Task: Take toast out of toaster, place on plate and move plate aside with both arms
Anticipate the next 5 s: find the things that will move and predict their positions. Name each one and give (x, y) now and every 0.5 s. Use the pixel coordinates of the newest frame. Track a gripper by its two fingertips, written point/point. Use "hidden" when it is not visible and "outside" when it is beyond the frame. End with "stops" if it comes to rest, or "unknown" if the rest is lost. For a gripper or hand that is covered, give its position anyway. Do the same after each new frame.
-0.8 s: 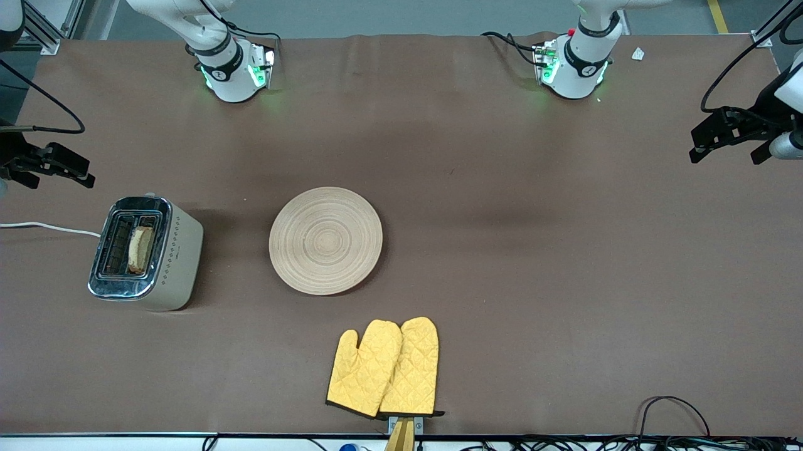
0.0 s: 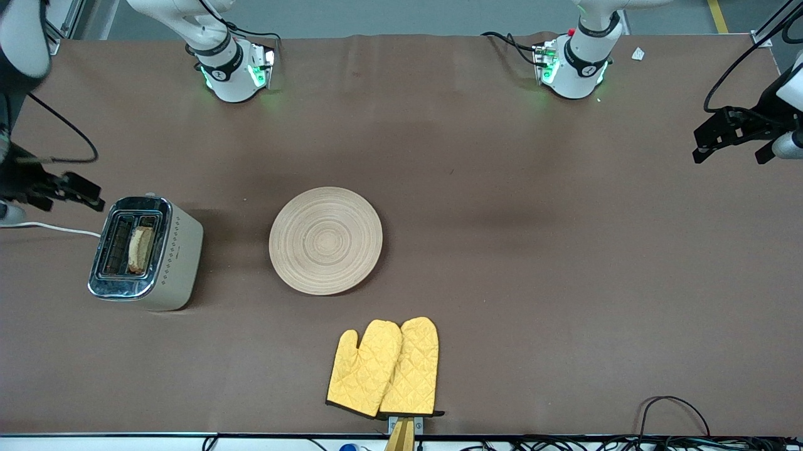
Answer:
slice of toast: (143, 249) (143, 249) (143, 249) (137, 251) (182, 248) (234, 247) (296, 247) (317, 245) stops
robot's left gripper: (697, 159)/(755, 160) (697, 160)/(755, 160) (696, 160)/(754, 160) (696, 160)/(754, 160) (697, 160)/(754, 160) (697, 160)/(755, 160) (696, 160)/(754, 160) (693, 162)/(750, 163) (599, 177)/(640, 182) (475, 235)/(504, 234) (385, 244)/(412, 243)
robot's right gripper: (56, 210)/(103, 210) (97, 242)/(137, 244) (114, 239)/(146, 241) (131, 239)/(137, 239) (119, 224)/(123, 224) (238, 229)/(241, 229) (317, 229)/(320, 229) (289, 235)/(294, 234) (256, 234)/(283, 234) (137, 231)/(176, 233) (47, 206)/(93, 206)

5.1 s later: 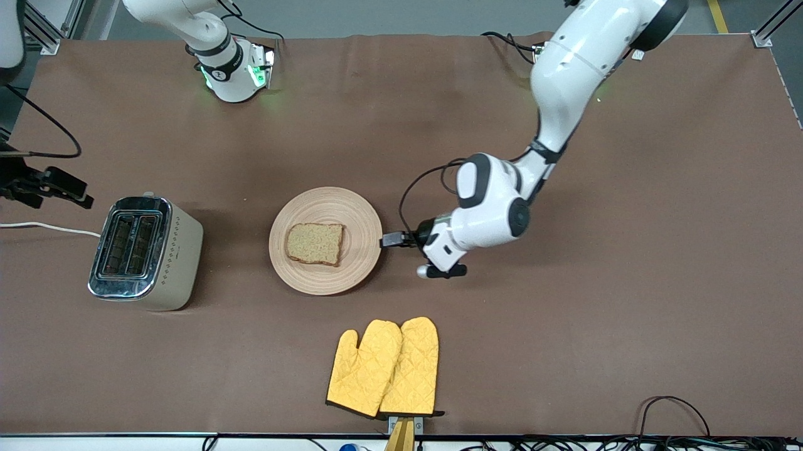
slice of toast: (315, 243) (312, 244) (308, 249) (341, 255) (422, 252) (512, 249) (549, 248) (556, 248) stops
round wooden plate: (326, 241) (323, 241) (320, 243) (357, 246) (442, 244) (533, 243) (570, 243) stops
robot's left gripper: (379, 244)/(407, 244) (355, 246)/(378, 245) (366, 252)/(371, 253) (381, 263)/(385, 264) (489, 264)/(492, 265) (598, 266)/(599, 268) (625, 260)/(625, 262) (629, 259)/(629, 263) (666, 255)/(670, 269) (644, 229)/(683, 245) (636, 174)/(690, 181)

